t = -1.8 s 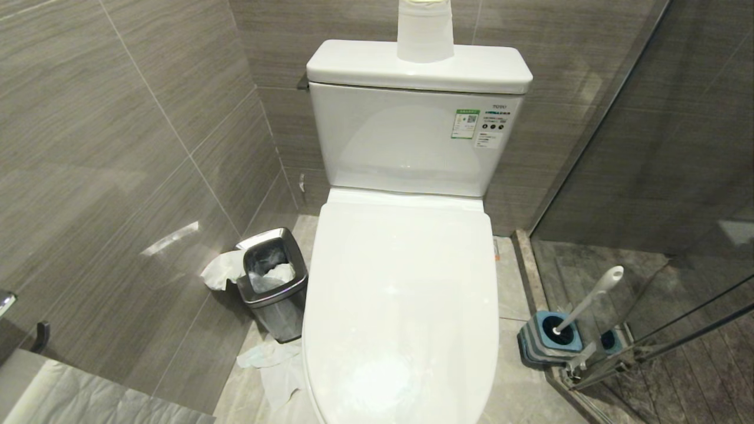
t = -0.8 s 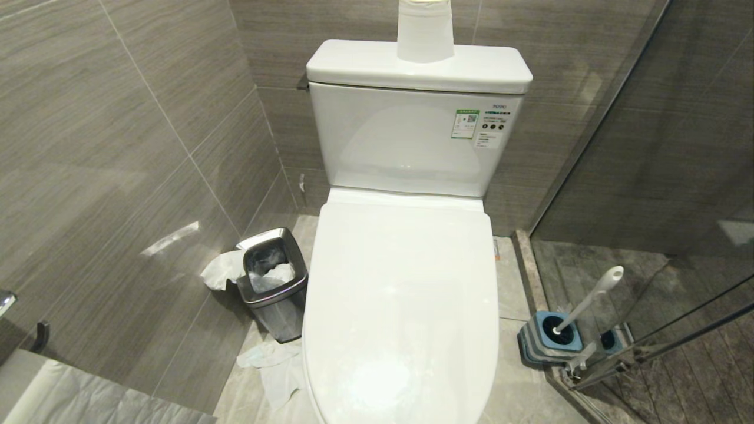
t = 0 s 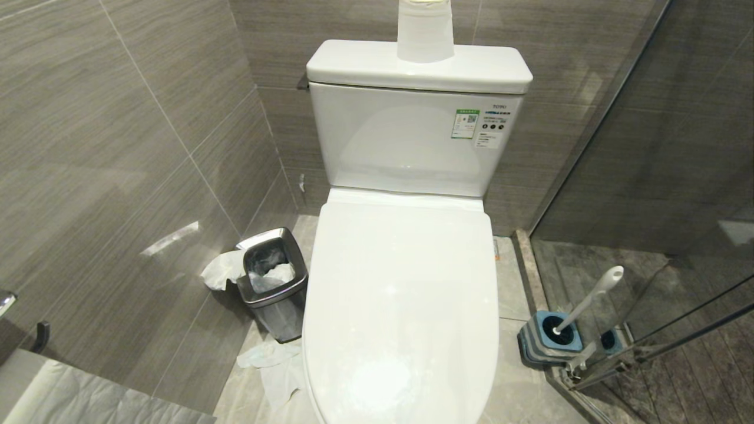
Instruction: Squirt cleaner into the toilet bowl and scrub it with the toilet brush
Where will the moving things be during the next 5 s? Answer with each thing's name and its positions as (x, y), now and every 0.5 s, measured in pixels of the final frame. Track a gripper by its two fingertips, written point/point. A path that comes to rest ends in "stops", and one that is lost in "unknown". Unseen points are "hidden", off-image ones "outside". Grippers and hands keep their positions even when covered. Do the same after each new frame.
robot's left gripper: outside outside outside outside outside outside outside outside outside outside (19, 257)/(21, 258)

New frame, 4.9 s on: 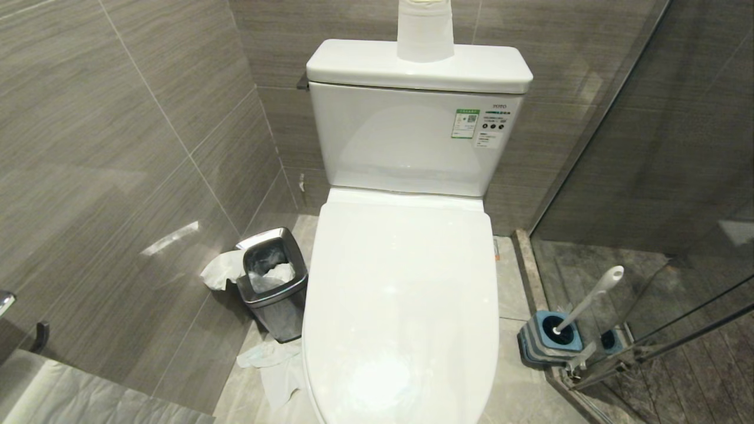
robot's left gripper: (7, 272)/(9, 273) (86, 262)/(87, 263) (144, 265)/(145, 266) (210, 214)/(211, 214) (243, 205)/(245, 205) (258, 213)/(259, 213) (273, 224)/(274, 224) (271, 242)/(272, 242) (274, 263)/(274, 262) (275, 287)/(276, 287) (276, 304)/(277, 303)

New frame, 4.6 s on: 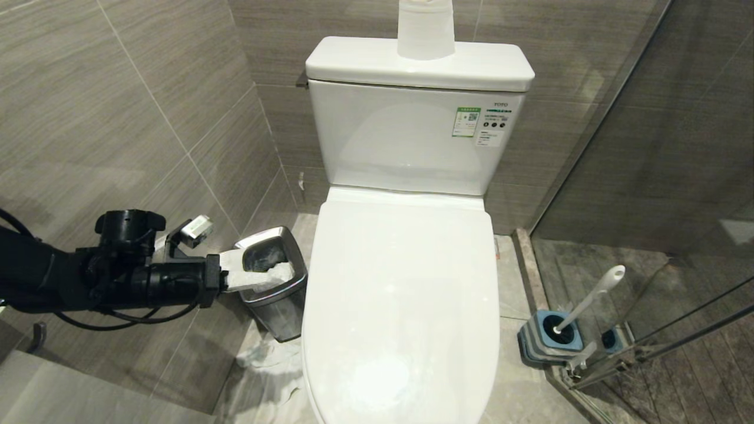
robot's left gripper: (274, 289)/(274, 289) (278, 309)/(278, 309) (282, 317)/(282, 317) (279, 333)/(283, 327) (277, 337)/(282, 328) (274, 339)/(281, 328) (275, 361)/(281, 353) (289, 363)/(298, 358) (298, 364)/(310, 361) (304, 368)/(317, 367) (306, 371)/(321, 370)

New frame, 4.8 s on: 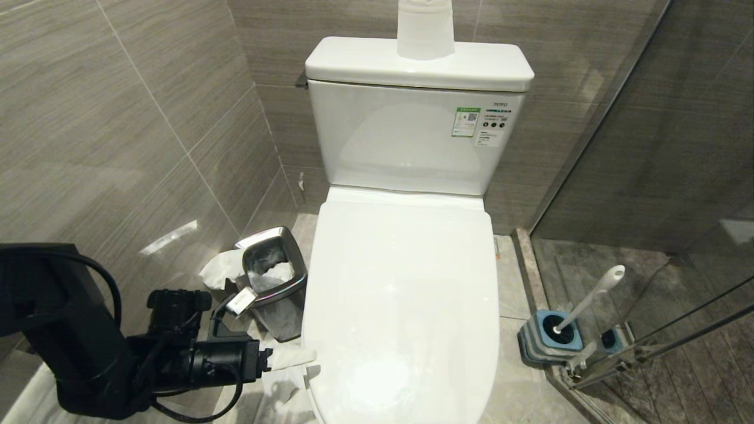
white toilet lid: (401, 320) (401, 320) (401, 320) (401, 320) (403, 320) (406, 317) (408, 314) (408, 307) (410, 292) (412, 263) (415, 234)
white toilet seat: (399, 326) (399, 326) (399, 326) (400, 326) (402, 326) (405, 324) (406, 322) (407, 317) (410, 303) (412, 277) (414, 249)
robot's left gripper: (306, 370)/(320, 369) (310, 373)/(325, 374) (318, 379)/(337, 382) (326, 394)/(345, 396) (334, 385)/(350, 379) (352, 354)/(361, 336) (355, 351)/(363, 335) (353, 346)/(357, 330) (353, 325)/(352, 305) (358, 300)/(353, 278) (359, 271)/(348, 239)

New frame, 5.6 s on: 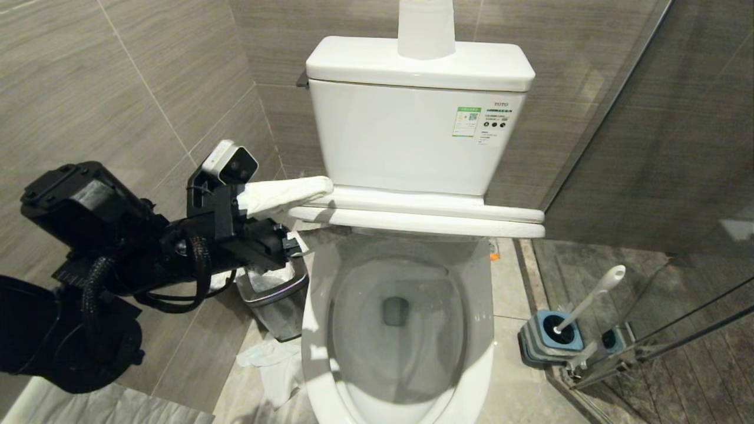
white toilet lid: (416, 207) (417, 189) (418, 171) (418, 150) (419, 138) (420, 127) (420, 115) (421, 104) (420, 96) stops
white toilet seat: (416, 221) (417, 203) (418, 185) (418, 163) (419, 148) (419, 136) (419, 124) (419, 112) (419, 103) stops
robot's left gripper: (361, 244)/(345, 202) (357, 222)/(338, 174) (357, 201)/(335, 146) (360, 166)/(340, 107) (356, 142)/(337, 88) (354, 123)/(346, 93) (370, 115)/(373, 102) (372, 95)/(382, 85) (374, 92)/(391, 81) (370, 86)/(395, 76) (366, 91)/(398, 89)

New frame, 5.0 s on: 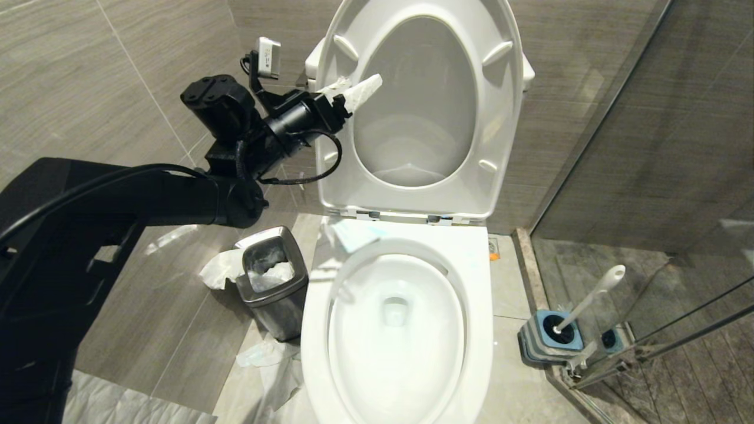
robot's left gripper: (366, 91)/(398, 89) (363, 103)/(398, 105) (359, 104)/(397, 109) (358, 96)/(395, 95) (352, 86)/(392, 75) (324, 61)/(373, 35) (277, 21)/outside outside outside outside outside

